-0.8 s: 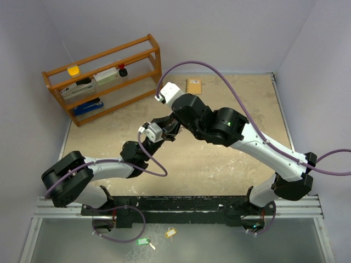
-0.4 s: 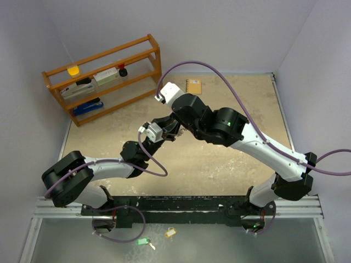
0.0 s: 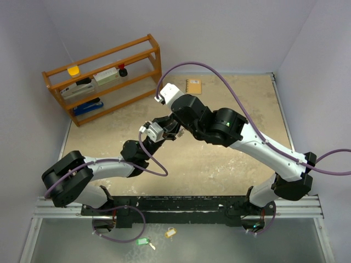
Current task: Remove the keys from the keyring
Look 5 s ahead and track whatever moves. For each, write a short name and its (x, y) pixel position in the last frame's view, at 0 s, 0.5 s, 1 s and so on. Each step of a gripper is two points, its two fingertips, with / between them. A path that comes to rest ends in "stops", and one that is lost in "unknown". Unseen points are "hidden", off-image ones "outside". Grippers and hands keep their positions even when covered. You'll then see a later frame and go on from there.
metal keyring with clips: (178, 130) (177, 129) (178, 129) (178, 130) (178, 129) (177, 128) (176, 126) (175, 125) (174, 124) (172, 124) (171, 123)
robot's left gripper: (183, 110)/(186, 113) (182, 110)/(186, 114) (181, 110)/(185, 114) (182, 111)/(187, 115) (183, 109)/(187, 113) (184, 111)/(186, 112) (182, 109)/(183, 110) (181, 107)/(182, 108) (179, 106)/(181, 107) (177, 105)/(179, 106) (175, 105)/(176, 106)
robot's right gripper: (187, 111)/(187, 111) (186, 111)/(186, 111) (186, 111)/(186, 111) (186, 111)/(186, 111) (186, 112)/(186, 111) (186, 112)/(186, 112) (185, 112)/(186, 112) (185, 117)/(185, 117) (186, 115)/(186, 115) (182, 117)/(182, 117) (179, 118)/(179, 118)

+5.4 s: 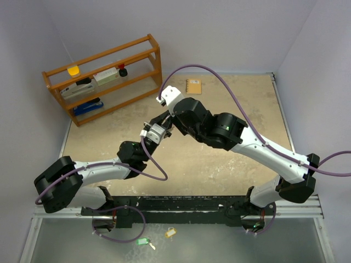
metal keyring with clips: (170, 123) (169, 121) (168, 117) (175, 116) (179, 116) (175, 122) (171, 129) (169, 135) (170, 144) (171, 148) (171, 148)
key with blue tag: hidden hidden hidden hidden (188, 107) hidden hidden hidden (185, 113) stops
robot's left gripper: (174, 105)/(175, 106) (173, 104)/(174, 105) (170, 101)/(171, 101) (176, 101)/(178, 102) (186, 97)/(187, 98) (148, 73)/(150, 74) (161, 106)/(162, 107) (173, 128)/(174, 129) (164, 131)/(170, 131) (155, 119)/(166, 120) (132, 118)/(148, 117)
robot's right gripper: (179, 118)/(179, 118) (177, 117)/(178, 117) (173, 117)/(173, 116) (183, 114)/(183, 114) (188, 111)/(188, 111) (203, 129)/(203, 129) (216, 115)/(216, 115) (203, 118)/(203, 118) (190, 111)/(191, 111) (186, 112)/(191, 110) (214, 112)/(226, 110)

